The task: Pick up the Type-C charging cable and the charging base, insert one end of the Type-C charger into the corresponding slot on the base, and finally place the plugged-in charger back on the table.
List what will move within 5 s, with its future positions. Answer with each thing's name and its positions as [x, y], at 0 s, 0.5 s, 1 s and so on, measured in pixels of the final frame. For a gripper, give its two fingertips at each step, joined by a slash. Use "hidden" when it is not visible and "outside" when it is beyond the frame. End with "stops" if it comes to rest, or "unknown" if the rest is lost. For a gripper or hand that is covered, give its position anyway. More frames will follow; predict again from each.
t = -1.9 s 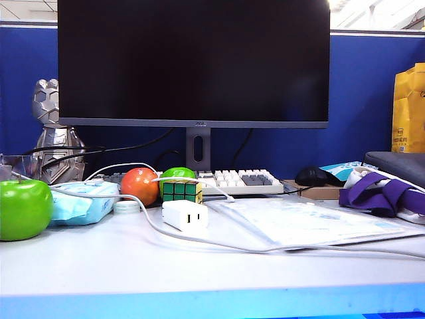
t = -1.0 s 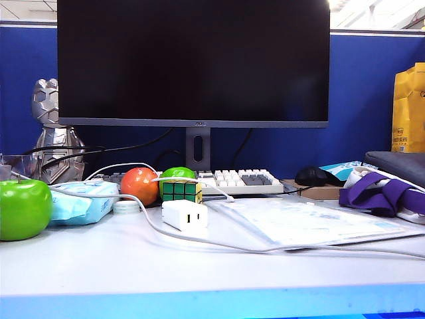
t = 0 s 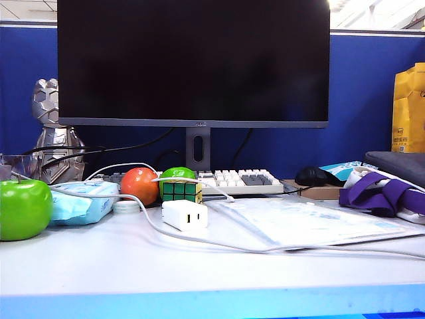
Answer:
white Type-C charging cable: [159, 178] [159, 178] [159, 178] [159, 178] [158, 180] [157, 157] [149, 118] [123, 128] [113, 168] [106, 191] [100, 195]
robot's left gripper: outside outside outside outside outside outside outside outside outside outside [77, 3]/[78, 2]
robot's right gripper: outside [289, 29]/[290, 29] [209, 118]/[227, 113] [203, 164]/[220, 153] [200, 192]/[215, 181] [212, 194]/[213, 193] [187, 86]/[188, 87] [149, 96]/[150, 98] [98, 186]/[106, 197] [89, 121]/[122, 172] [93, 162]/[129, 168]

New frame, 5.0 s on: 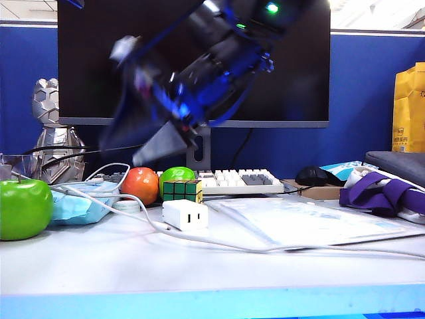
white Type-C charging cable: [100, 195] [100, 195] [100, 195] [100, 195] [105, 195] [113, 193] [116, 181] [96, 110] [97, 90] [104, 90] [105, 97]
white charger block: [185, 215] [185, 215] [185, 215] [186, 215] [193, 214] [199, 213] stops
robot's left gripper: [77, 3]/[78, 2] [79, 2]/[79, 1] [79, 2]/[80, 1] [79, 2]/[80, 1] [79, 2]/[79, 1] [78, 4]/[79, 3] [78, 4]/[79, 3] [78, 5]/[78, 4] [85, 0]/outside outside outside
robot's right gripper: [93, 152]/[130, 163] [89, 218]/[119, 204] [137, 228]/[157, 215] [97, 194]/[120, 183] [118, 239]/[139, 226] [153, 237]/[169, 223] [151, 206]/[152, 206] [119, 12]/[121, 14] outside outside outside

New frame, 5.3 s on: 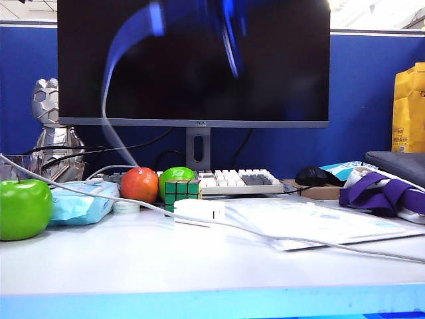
white Type-C charging cable: [105, 103] [136, 191] [138, 204] [138, 205] [139, 202] [134, 173] [109, 94] [122, 94] [118, 93] [114, 92] [111, 91]
robot's left gripper: outside outside outside outside outside outside outside [138, 50]/[139, 49] [176, 135]/[176, 135] [188, 158]/[202, 176] [209, 171]/[217, 192]
robot's right gripper: [150, 25]/[151, 27] [161, 205]/[163, 206] [159, 228]/[173, 232] [168, 237]/[182, 237] [170, 243]/[173, 243] [128, 136]/[130, 138] outside outside outside outside outside

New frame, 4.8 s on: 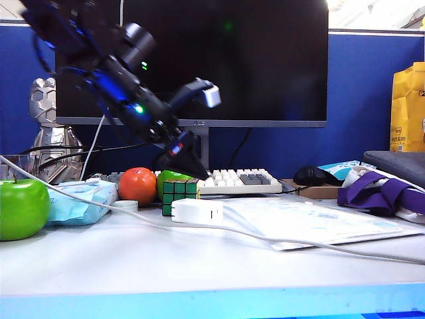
white charger block: [197, 213] [197, 213] [195, 209] [192, 170] [177, 178] [157, 202] [137, 227] [134, 234] stops
robot's left gripper: [203, 162]/[215, 181] [206, 201]/[212, 225] [198, 216]/[202, 229] [190, 186]/[197, 191] [152, 191]/[164, 187] [124, 240]/[139, 236] [117, 240]/[139, 235] [144, 230]/[166, 228] [143, 231]/[165, 230] [135, 237]/[156, 237] [130, 248]/[151, 252]

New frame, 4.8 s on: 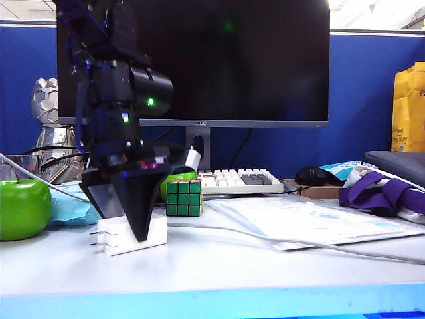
white Type-C charging cable: [112, 91] [112, 91] [113, 91] [116, 91] [115, 91] [103, 91] [104, 91] [100, 91] [105, 91] stops
white charger block: [132, 234] [138, 233] [161, 169] hidden hidden hidden hidden hidden hidden hidden hidden
robot's left gripper: [130, 245]/[151, 249] [141, 249]/[156, 252] [170, 169]/[182, 160] outside outside stops

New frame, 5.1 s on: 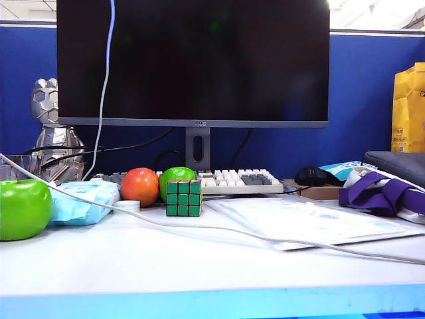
white Type-C charging cable: [104, 91] [102, 91] [101, 91] [100, 91] [100, 91] [101, 91] [103, 91] [104, 91] [99, 91] [100, 91] [116, 91]

